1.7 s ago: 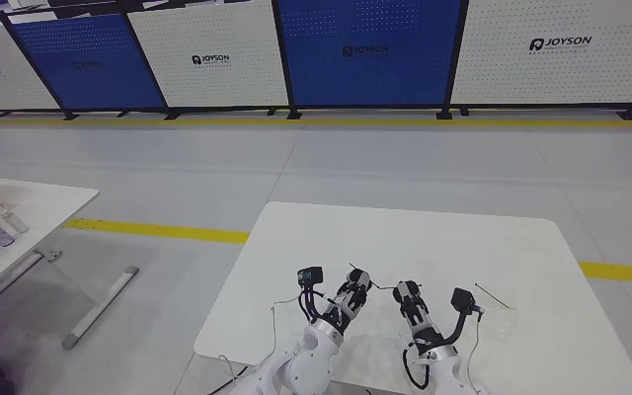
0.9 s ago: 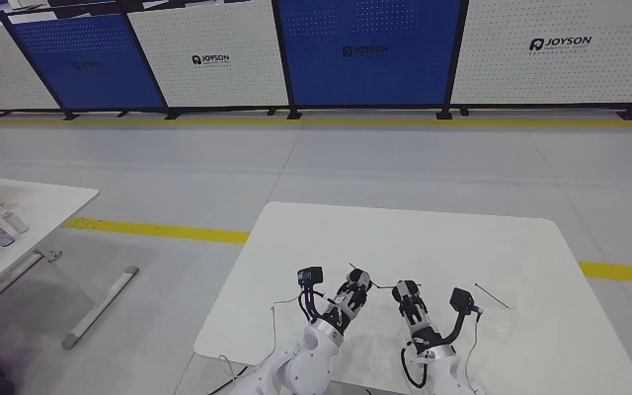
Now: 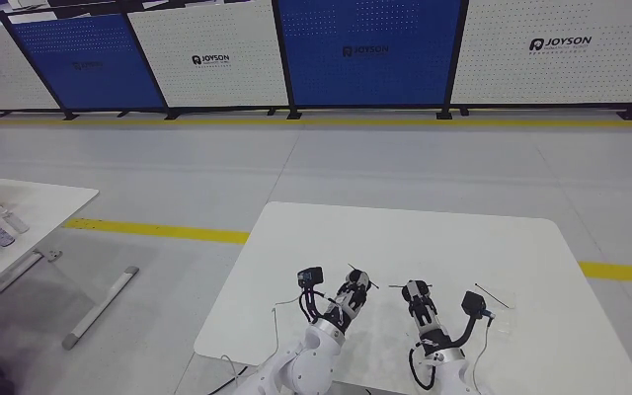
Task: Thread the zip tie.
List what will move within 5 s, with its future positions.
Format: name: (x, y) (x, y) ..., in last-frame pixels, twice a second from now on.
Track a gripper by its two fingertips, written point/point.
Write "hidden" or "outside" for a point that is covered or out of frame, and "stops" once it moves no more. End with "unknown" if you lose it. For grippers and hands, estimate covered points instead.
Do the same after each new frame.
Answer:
black zip tie: (411, 285) (407, 286) (403, 286) stops
robot's right gripper: (409, 281)/(409, 281) (407, 281)/(407, 281) (400, 282)/(401, 282) stops

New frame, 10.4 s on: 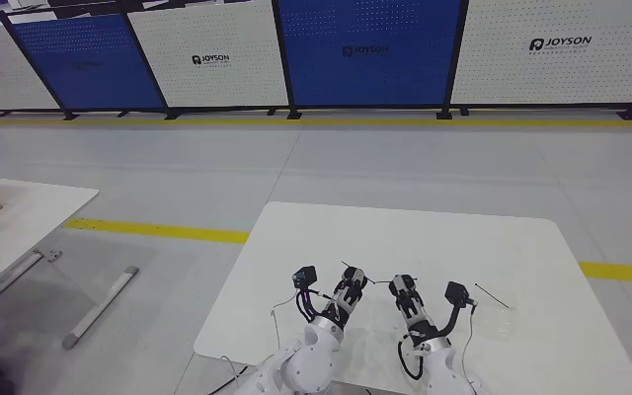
robot's left gripper: (362, 268)/(362, 267) (362, 268)/(362, 267) (362, 268)/(362, 267) (362, 268)/(362, 267) (362, 268)/(362, 267) (363, 268)/(363, 268) (364, 265)/(364, 265) (366, 266)/(366, 266) (365, 275)/(374, 269) (370, 276)/(374, 273) (372, 275)/(373, 275)

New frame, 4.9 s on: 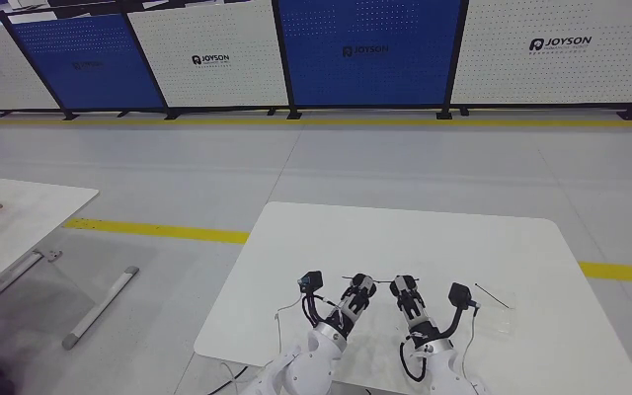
black zip tie: (398, 280) (396, 280) (395, 280) (395, 280) (396, 280) (394, 281) (393, 281) (395, 280) (395, 280) (388, 271) (388, 268)
robot's right gripper: (396, 276)/(396, 276) (393, 278)/(393, 278) (389, 275)/(395, 282) (395, 276)/(398, 280) (396, 277)/(398, 278) (394, 279)/(394, 279) (395, 278)/(395, 279) (398, 278)/(398, 278) (398, 277)/(399, 277) (396, 277)/(397, 278) (409, 276)/(417, 291)

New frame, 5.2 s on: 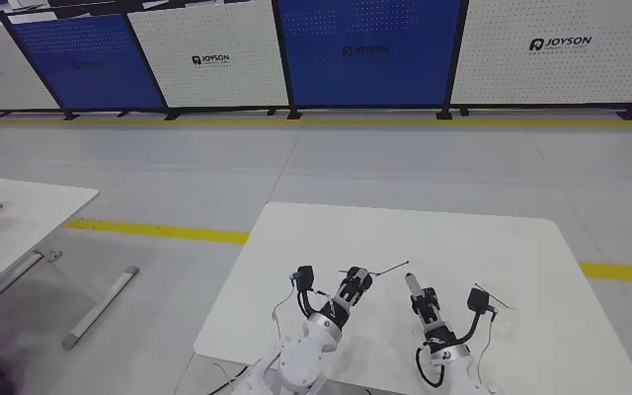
black zip tie: (358, 272) (353, 264) (356, 266) (360, 268) (364, 270) (369, 274) (373, 277) stops
black zip tie: (391, 269) (381, 256) (386, 258) (390, 260) (396, 263) (402, 268) (405, 271) (407, 276) (403, 278) (410, 274) (408, 275)
robot's left gripper: (366, 267)/(366, 266) (358, 258)/(358, 258) (357, 257)/(357, 257) (366, 261)/(366, 261) (371, 265)/(372, 265) (376, 268)/(376, 268) (380, 272)/(380, 271) stops
robot's right gripper: (407, 275)/(419, 291) (393, 284)/(427, 285) (394, 292)/(432, 286) (387, 294)/(430, 283) (382, 294)/(425, 282) (384, 284)/(405, 278) (382, 285)/(400, 278) (385, 283)/(398, 278) (390, 281)/(393, 279) (391, 281)/(391, 281) (381, 285)/(402, 276)

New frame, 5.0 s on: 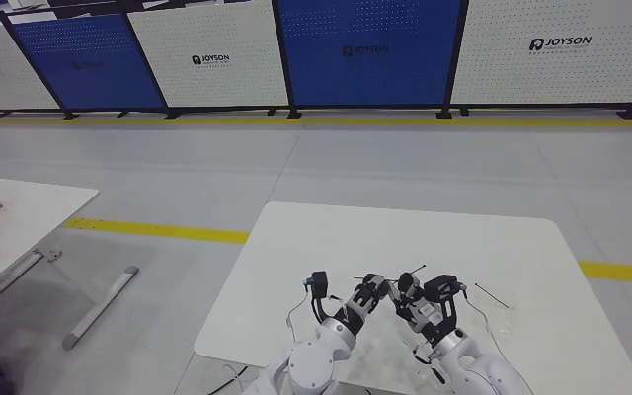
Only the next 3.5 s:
black zip tie: (375, 278) (376, 278) (376, 278) (375, 276) (372, 272) (369, 271) (355, 265) (322, 256)
black zip tie: (408, 275) (399, 273) (401, 272) (399, 275) (392, 276) (384, 276) (371, 272) (338, 258)
robot's left gripper: (383, 274)/(383, 273) (383, 274)/(383, 274) (383, 273)/(384, 273) (384, 269)/(384, 269) (380, 265)/(380, 265) (379, 264)/(379, 264) (367, 258)/(367, 257) (322, 244)/(322, 244)
robot's right gripper: (381, 285)/(402, 276) (391, 280)/(393, 279) (391, 280)/(391, 280) (390, 281)/(390, 281) (389, 284)/(389, 284) (387, 284)/(388, 284) (396, 280)/(413, 275) (475, 287)/(504, 287)

